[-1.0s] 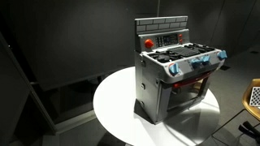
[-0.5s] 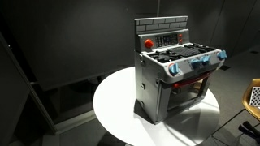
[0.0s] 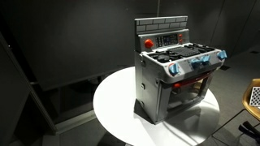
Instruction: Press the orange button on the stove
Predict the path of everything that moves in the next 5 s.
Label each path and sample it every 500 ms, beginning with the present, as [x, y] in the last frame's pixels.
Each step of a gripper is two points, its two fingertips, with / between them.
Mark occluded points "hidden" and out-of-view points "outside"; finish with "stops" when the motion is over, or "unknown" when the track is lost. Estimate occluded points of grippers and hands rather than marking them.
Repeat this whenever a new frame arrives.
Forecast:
black robot gripper: outside [245, 15]/[258, 22] [216, 16]/[234, 21] [200, 21]/[218, 25] [194, 27]/[212, 30] [189, 31]/[208, 33] [185, 33]/[203, 35] [182, 35]/[199, 36] [181, 36]/[198, 37] [181, 36]/[198, 37] [187, 33]/[204, 35]

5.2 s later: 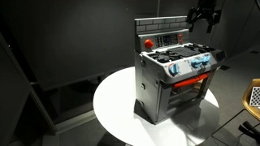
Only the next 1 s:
black robot gripper: [191, 32]/[208, 33] [207, 23]/[226, 24] [223, 16]/[242, 17]

